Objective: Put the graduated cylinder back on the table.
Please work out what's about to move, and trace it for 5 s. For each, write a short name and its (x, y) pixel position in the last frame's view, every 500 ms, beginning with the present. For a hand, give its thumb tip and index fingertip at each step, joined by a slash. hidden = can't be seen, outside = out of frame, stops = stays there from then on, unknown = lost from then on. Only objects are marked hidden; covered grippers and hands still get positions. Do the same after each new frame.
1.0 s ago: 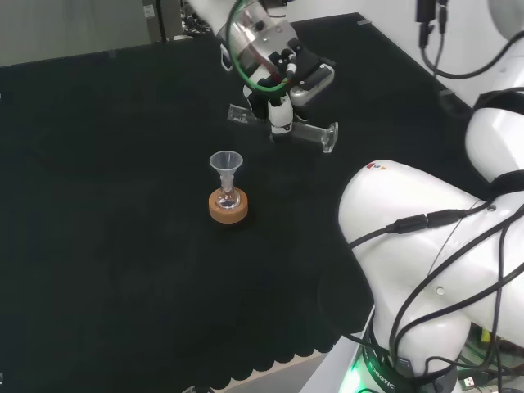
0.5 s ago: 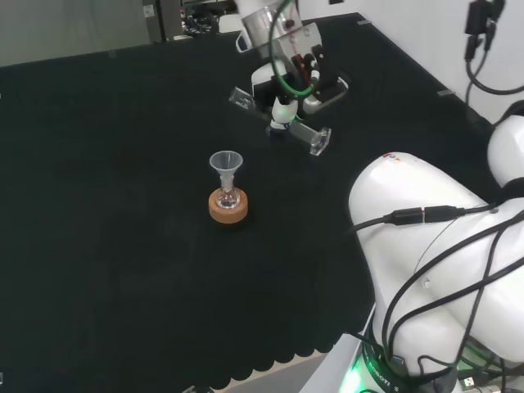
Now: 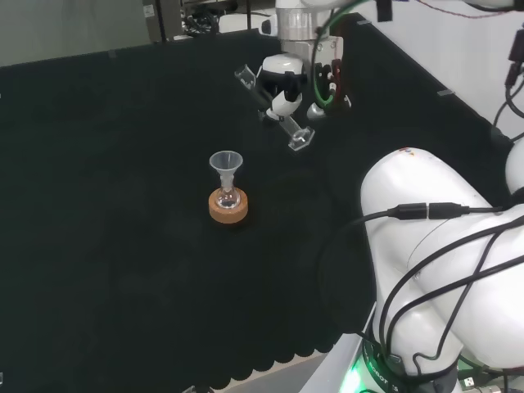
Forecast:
clear graduated cylinder: (273, 107) (272, 109) (274, 116) (271, 124) stops
robot hand: (264, 120)/(260, 90) (262, 117)/(261, 94) (263, 124)/(264, 103) (260, 133)/(263, 112) (259, 132)/(262, 114) (256, 131)/(260, 114) (257, 134)/(257, 117) (259, 134)/(255, 116) (260, 127)/(257, 105) (264, 113)/(265, 84) (271, 94)/(273, 59)

